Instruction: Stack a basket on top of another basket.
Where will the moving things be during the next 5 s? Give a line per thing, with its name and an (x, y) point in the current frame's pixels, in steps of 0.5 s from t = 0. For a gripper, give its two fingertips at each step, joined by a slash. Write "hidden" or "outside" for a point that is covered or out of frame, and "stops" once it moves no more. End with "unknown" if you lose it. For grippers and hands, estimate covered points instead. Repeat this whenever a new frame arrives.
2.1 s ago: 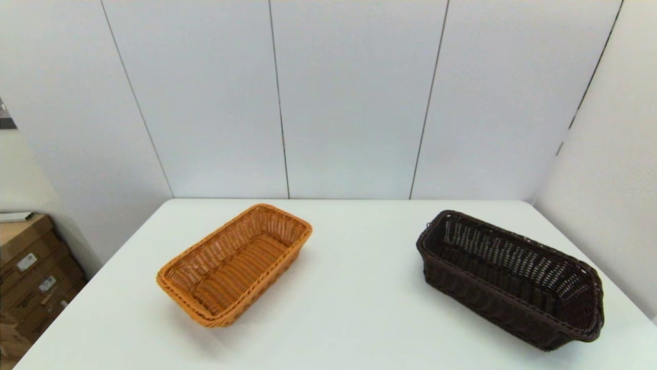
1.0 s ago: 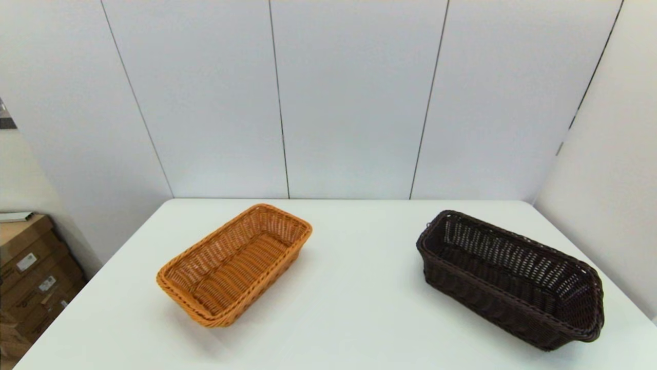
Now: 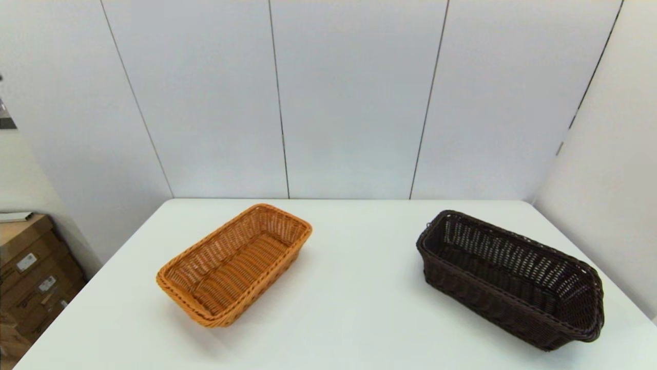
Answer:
orange wicker basket: (235, 265) (235, 265) (235, 265) (235, 265) (235, 265) (235, 265) (235, 263) (239, 259) (256, 258) (252, 220) (268, 202)
robot's left gripper: outside/(8, 82) (67, 237)/(134, 192) (116, 289)/(176, 242) (127, 330)/(187, 284) (149, 329)/(203, 289) (171, 331)/(219, 296) (184, 327)/(220, 302) (195, 319)/(212, 306) (197, 291)/(203, 286) (193, 250)/(199, 245) (196, 221)/(202, 217)

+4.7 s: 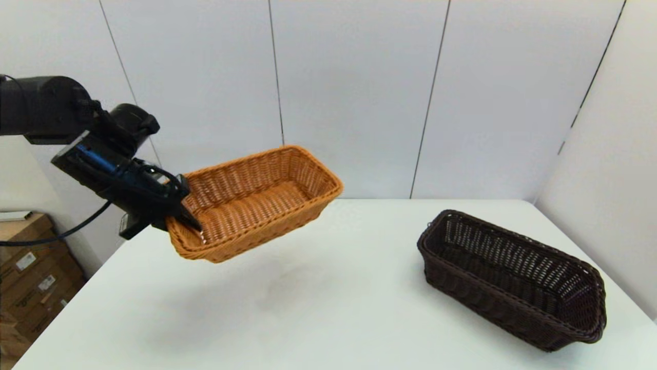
orange wicker basket: (253, 203) (276, 202) (292, 235) (308, 258) (319, 264) (325, 269) (328, 272) stops
robot's left gripper: (193, 235)/(199, 230) (206, 224)/(212, 221) (233, 248)/(238, 246) (254, 264)/(258, 263) (258, 269)/(264, 268) (268, 277)/(273, 275) (269, 280)/(275, 279) (270, 281)/(275, 279) (271, 281)/(276, 279) (262, 281)/(281, 275) (238, 253)/(266, 239)

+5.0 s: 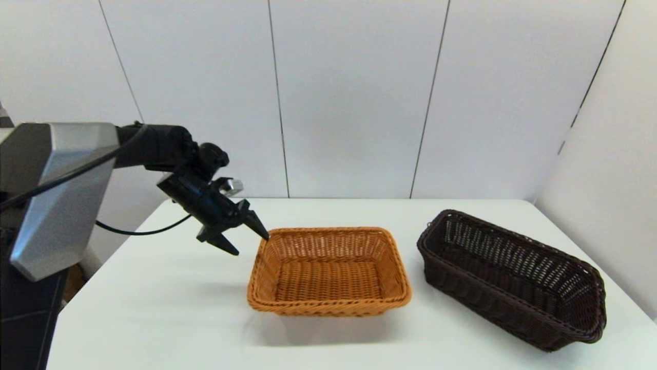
robot's left gripper: (238, 253)/(266, 239) (154, 199)/(193, 175) outside outside outside outside outside stops

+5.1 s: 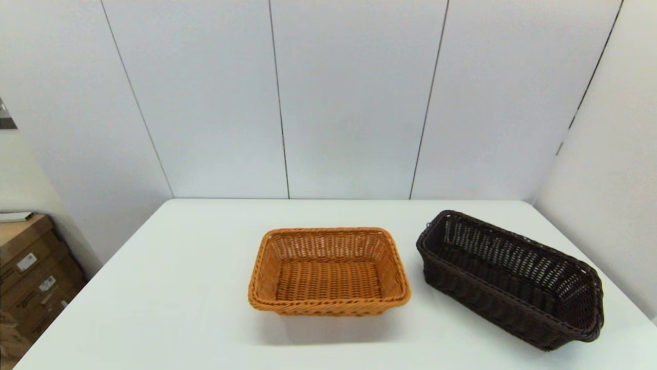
dark brown wicker basket: (511, 280) (511, 280) (511, 280) (511, 280) (511, 280) (511, 280) (511, 280) (516, 272) (527, 255) (537, 239) (518, 213)
robot's right gripper: outside outside (632, 264)/outside (580, 277)/(654, 317) (564, 286)/(629, 326) (553, 301)/(612, 342) (541, 307)/(596, 345) (555, 318)/(575, 332) (563, 318)/(570, 323) (596, 283)/(604, 288) (606, 235)/(614, 241)

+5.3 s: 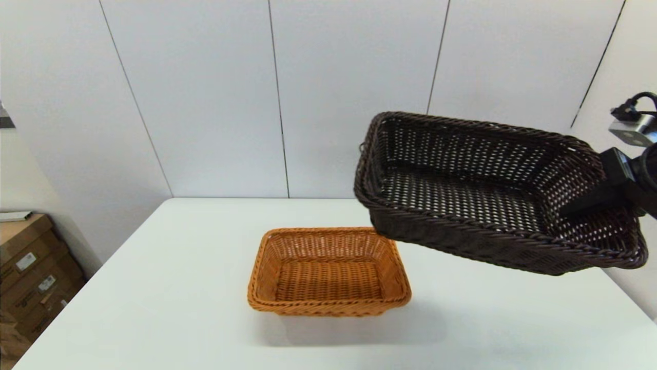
dark brown wicker basket: (495, 193) (419, 200) (343, 208) (326, 219) (323, 227) (319, 236) (318, 239) (327, 239) (331, 243) (329, 248) (328, 253)
robot's right gripper: (564, 218)/(570, 222) (464, 207)/(471, 210) (407, 216)/(413, 218) (391, 226)/(397, 227) (385, 232)/(391, 233) (382, 241)/(388, 243) (381, 245)/(387, 247) (385, 243)/(390, 244) (393, 246)/(398, 248) (388, 253)/(394, 254) (386, 256)/(392, 257)

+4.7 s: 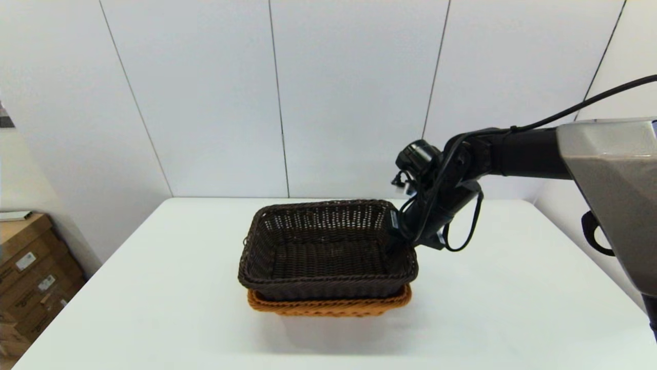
robot's right gripper: (387, 254)/(393, 256) (385, 255)/(392, 257) (382, 243)/(410, 252) (410, 206)/(448, 218) (496, 139)/(551, 146) outside outside outside outside outside outside

